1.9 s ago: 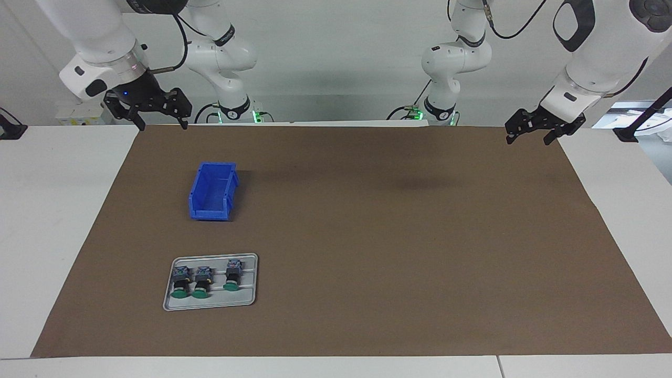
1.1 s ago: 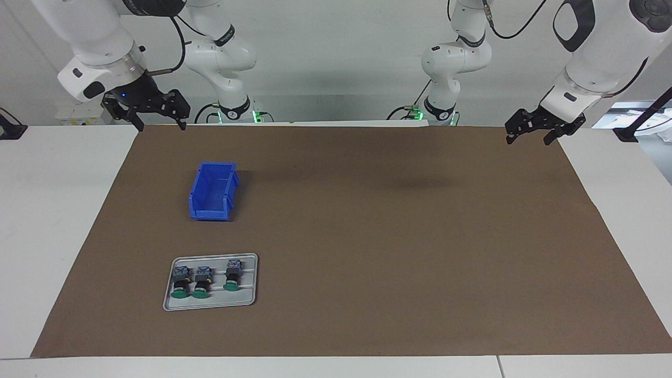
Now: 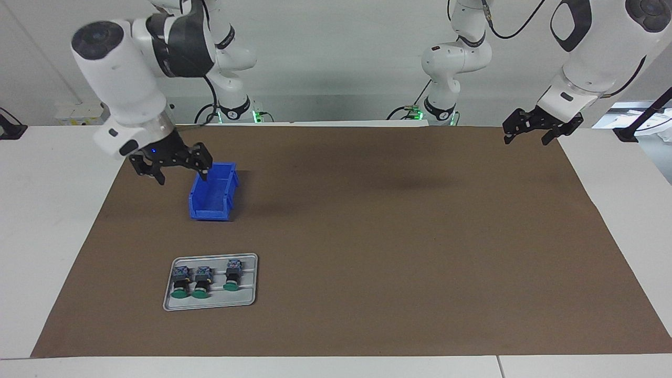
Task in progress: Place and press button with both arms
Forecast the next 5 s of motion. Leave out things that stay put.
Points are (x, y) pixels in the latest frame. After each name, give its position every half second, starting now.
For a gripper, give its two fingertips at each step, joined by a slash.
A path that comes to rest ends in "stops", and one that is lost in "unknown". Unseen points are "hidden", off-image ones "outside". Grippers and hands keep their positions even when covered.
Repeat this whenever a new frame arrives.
green-capped push button: (233, 275) (233, 275) (233, 275) (233, 275) (233, 275) (237, 262) (263, 230) (307, 214) (337, 207) (356, 209) (362, 212)
robot's right gripper: (164, 181)/(203, 177) (206, 240)/(240, 236) (213, 263)/(243, 260) (220, 272)/(246, 269) (226, 273)/(240, 271) (224, 261)/(239, 260) (264, 221)/(279, 221) (314, 201)/(325, 207) (345, 199)/(350, 209) (361, 205)/(363, 215) (366, 205)/(368, 221)

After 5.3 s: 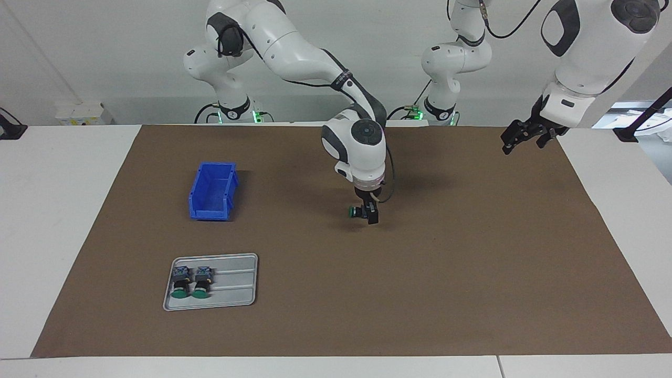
robot's left gripper: (508, 151)/(540, 144) (506, 163)/(527, 145) (455, 182)/(467, 157) (400, 201)/(407, 176) (372, 217)/(376, 192) (358, 222)/(360, 198) (357, 223)/(358, 204) (356, 219)/(356, 211) (363, 224)/(362, 215) (359, 216)/(359, 206) (352, 212)/(352, 204)
robot's right gripper: (366, 201)/(371, 223) (334, 181)/(346, 206) (269, 161)/(287, 185) (181, 134)/(206, 151) (164, 128)/(197, 136) (146, 134)/(184, 136) (129, 135)/(167, 138) stops

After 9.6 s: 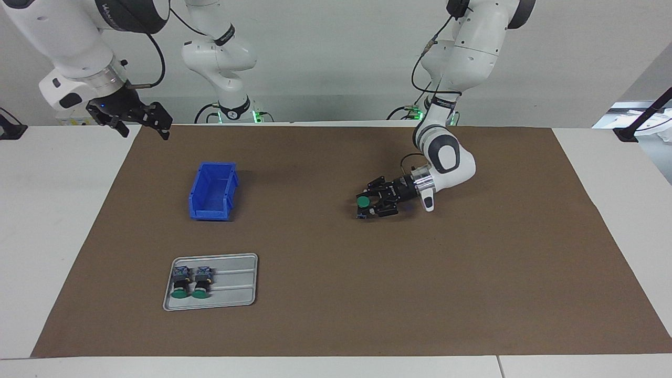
robot's left gripper: (363, 214)/(358, 200) (372, 218)/(363, 198) (376, 214)/(367, 196) (384, 207)/(379, 191) (403, 209)/(405, 196) (419, 206)/(431, 196) (430, 196)/(451, 188) (421, 203)/(443, 193) (403, 196)/(409, 194) (379, 197)/(380, 197) (369, 200)/(370, 200)

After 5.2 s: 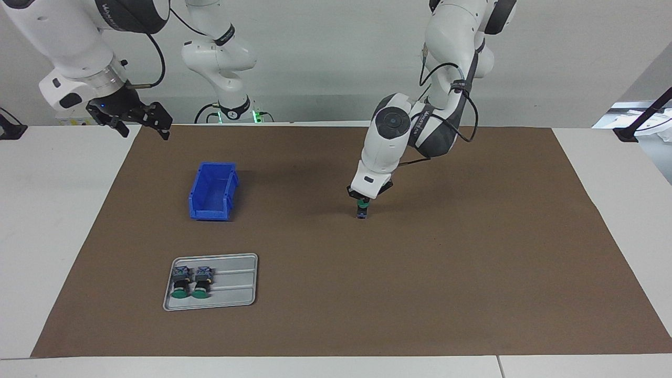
robot's left gripper: (366, 201)/(366, 201) (364, 203)/(365, 203) (363, 205)/(363, 205) (363, 204)/(364, 204) (388, 202)/(394, 200) (443, 199)/(465, 194) (484, 179)/(511, 174) (490, 151)/(519, 146) (499, 144)/(530, 139) (512, 139)/(543, 134) (515, 139)/(549, 134)
robot's right gripper: (128, 134)/(165, 137) (128, 134)/(165, 137) (128, 134)/(165, 137) (128, 134)/(165, 137) (128, 134)/(165, 137) (128, 134)/(165, 137) (128, 134)/(165, 137) (128, 134)/(165, 137) (155, 141)/(193, 138) (271, 156)/(307, 155) (348, 192)/(381, 195)

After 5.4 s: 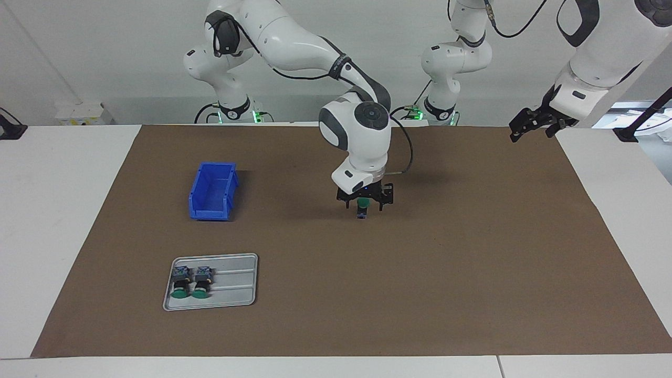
green-capped push button: (362, 208) (362, 208) (362, 208) (348, 207) (265, 197) (211, 186) (211, 193) (212, 197) stops
robot's right gripper: (349, 207)/(379, 209) (352, 208)/(380, 210) (355, 211)/(369, 212) (349, 211)/(359, 211) (253, 197)/(265, 196) (207, 188)/(218, 187) (207, 195)/(218, 194) (210, 200)/(220, 199) (209, 199)/(219, 198) stops

